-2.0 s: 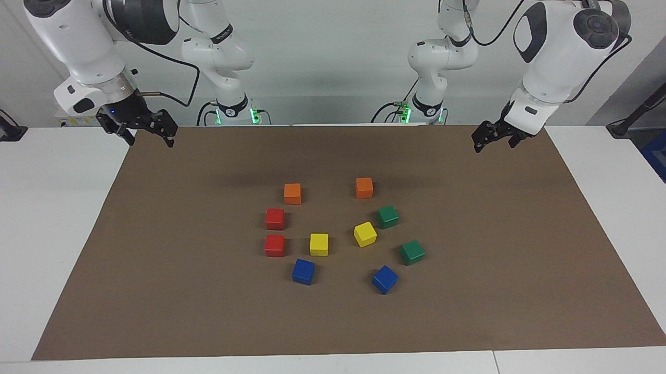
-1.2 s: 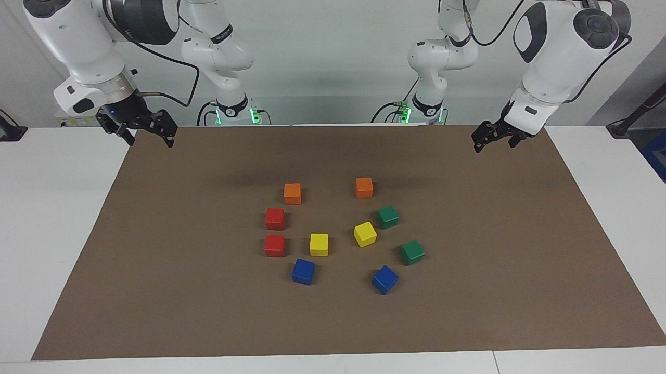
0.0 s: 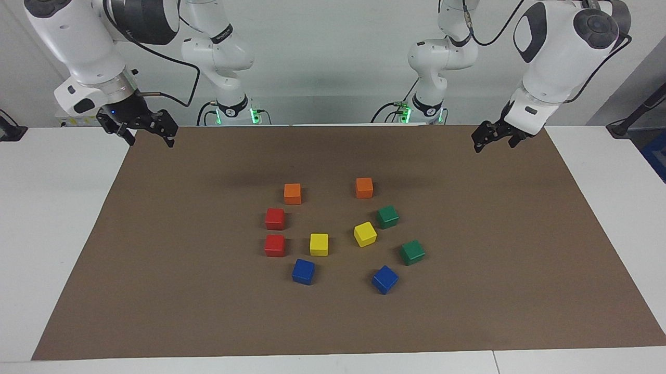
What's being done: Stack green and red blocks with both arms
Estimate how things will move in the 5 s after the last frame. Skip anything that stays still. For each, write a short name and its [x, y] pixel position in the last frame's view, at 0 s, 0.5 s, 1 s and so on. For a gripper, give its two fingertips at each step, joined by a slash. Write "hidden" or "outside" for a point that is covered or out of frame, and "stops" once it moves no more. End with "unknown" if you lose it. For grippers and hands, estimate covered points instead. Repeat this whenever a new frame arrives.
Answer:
robot's left gripper: [479, 149]/[511, 144] [479, 149]/[511, 144] [479, 149]/[511, 144] [479, 149]/[511, 144] [479, 149]/[511, 144] [479, 149]/[511, 144] [479, 149]/[511, 144] [479, 149]/[511, 144] [479, 149]/[511, 144] [468, 155]/[499, 148] [441, 198]/[468, 188]
robot's right gripper: [134, 143]/[170, 145] [135, 143]/[171, 145] [136, 143]/[173, 145] [156, 145]/[193, 147] [174, 153]/[210, 156] [192, 162]/[227, 165] [223, 172]/[256, 176] [244, 189]/[276, 191] [247, 194]/[278, 194] [249, 200]/[280, 199] [252, 207]/[282, 206]

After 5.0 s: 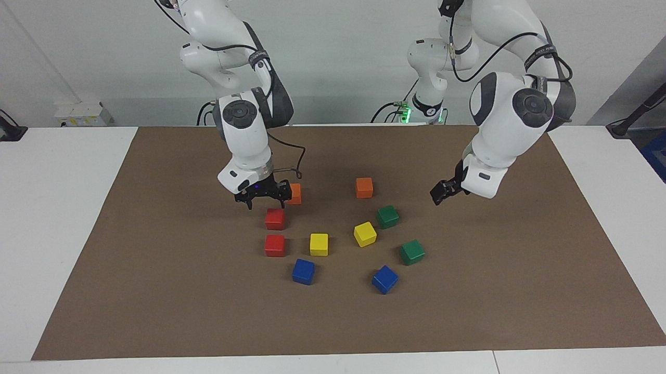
red block: [275, 218] [275, 218] [275, 218] [275, 218] [275, 218] [275, 218] [274, 219] [273, 219] [258, 218] [221, 216] [193, 216]
green block: [412, 251] [412, 251] [412, 251] [412, 251] [412, 251] [412, 251] [412, 251] [412, 251] [425, 244] [458, 223] [481, 213]
robot's left gripper: [439, 202]/[466, 192] [435, 233]/[461, 220] [419, 254]/[445, 241] [406, 261]/[431, 248] [402, 261]/[427, 249] [399, 262]/[424, 250] [399, 262]/[423, 251] [400, 262]/[422, 251] [407, 259]/[421, 252] [446, 230]/[463, 226] [476, 216]/[493, 216]
robot's right gripper: [252, 208]/[282, 207] [255, 218]/[285, 217] [257, 222]/[286, 221] [257, 220]/[285, 221] [261, 218]/[289, 219] [261, 218]/[289, 218] [261, 218]/[289, 218] [265, 221]/[281, 221] [263, 217]/[280, 218] [219, 218]/[238, 218] [173, 214]/[192, 212]

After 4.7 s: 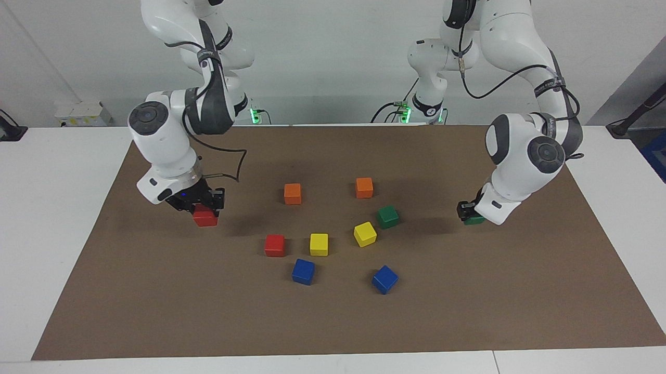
red block: [205, 215] [185, 216] [175, 219] [179, 224] stops
green block: [473, 214] [486, 213] [493, 212] [491, 213] stops
robot's left gripper: [464, 219]/[481, 217] [479, 217]/[496, 217] [484, 217]/[500, 217] [482, 217]/[498, 216] [480, 217]/[496, 217] [480, 218]/[496, 218] [480, 219]/[495, 218] [479, 219]/[494, 218] [480, 219]/[506, 217] [474, 221]/[501, 216] [416, 221]/[441, 211]
robot's right gripper: [197, 215]/[216, 215] [163, 217]/[182, 215] [168, 220]/[185, 218] [172, 224]/[189, 223] [172, 228]/[189, 226] [172, 228]/[190, 226] [165, 227]/[195, 224] [159, 227]/[190, 225] [162, 223]/[197, 222] [201, 237]/[236, 235] [246, 241]/[278, 242]

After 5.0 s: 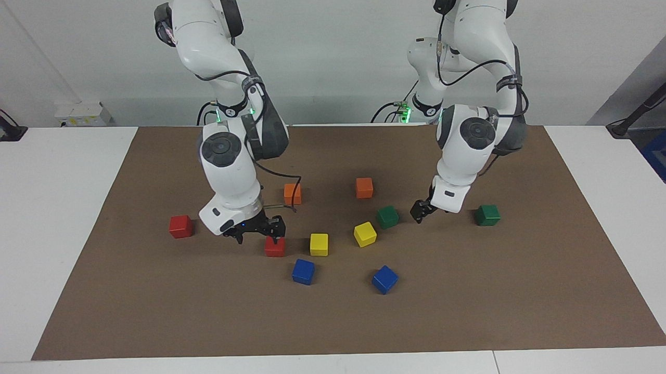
red block: [275, 245] [275, 245] [275, 245] [275, 245] [275, 245] [274, 246] [267, 245] [233, 238] [194, 228] [177, 217] [163, 208]
green block: [387, 216] [387, 216] [387, 216] [387, 216] [387, 216] [387, 216] [387, 216] [387, 217] [409, 214] [455, 207] [498, 201]
robot's left gripper: [418, 222]/[444, 211] [391, 219]/[416, 208] [378, 223]/[403, 212] [377, 223]/[401, 212] [376, 224]/[398, 214] [376, 224]/[398, 214] [376, 224]/[398, 214] [377, 222]/[392, 216] [389, 219]/[403, 213] [454, 201]/[470, 197] [488, 202]/[504, 201]
robot's right gripper: [243, 241]/[275, 242] [259, 244]/[291, 245] [258, 250]/[289, 251] [260, 250]/[290, 252] [259, 248]/[289, 249] [261, 248]/[287, 249] [263, 250]/[280, 251] [233, 242]/[252, 243] [170, 225]/[191, 222] [162, 213]/[182, 211] [155, 213]/[174, 211]

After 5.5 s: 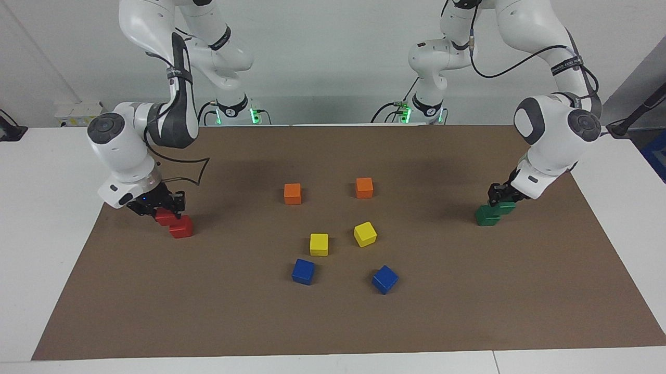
robot's left gripper: [494, 205]/[510, 204] [491, 207]/[506, 205] [490, 206]/[505, 205] [489, 207]/[505, 205] [488, 208]/[504, 206] [488, 209]/[504, 208] [487, 209]/[503, 208] [487, 209]/[503, 208] [481, 207]/[508, 206] [494, 201]/[523, 199] [506, 161]/[537, 159]

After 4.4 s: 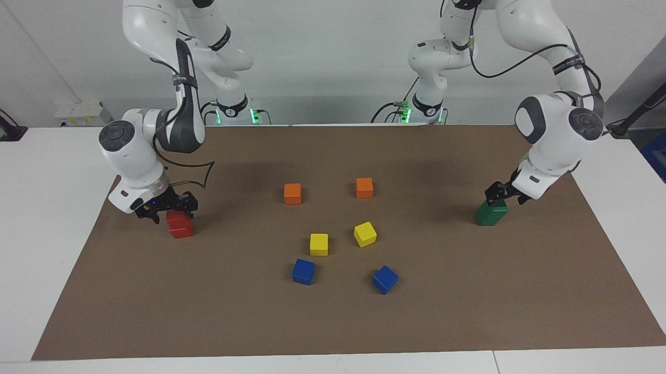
robot's left gripper: [491, 204]/[520, 202] [506, 167]/[537, 165] [504, 154]/[535, 153] [494, 157]/[526, 156] [498, 156]/[530, 155] [502, 148]/[536, 147] stops
robot's right gripper: [159, 221]/[190, 217] [159, 221]/[190, 217] [159, 222]/[190, 217] [157, 221]/[188, 217] [156, 221]/[187, 217] [153, 221]/[184, 217] [153, 221]/[184, 218] [152, 223]/[186, 220] [140, 195]/[177, 194] [134, 157]/[172, 157] [130, 145]/[169, 145]

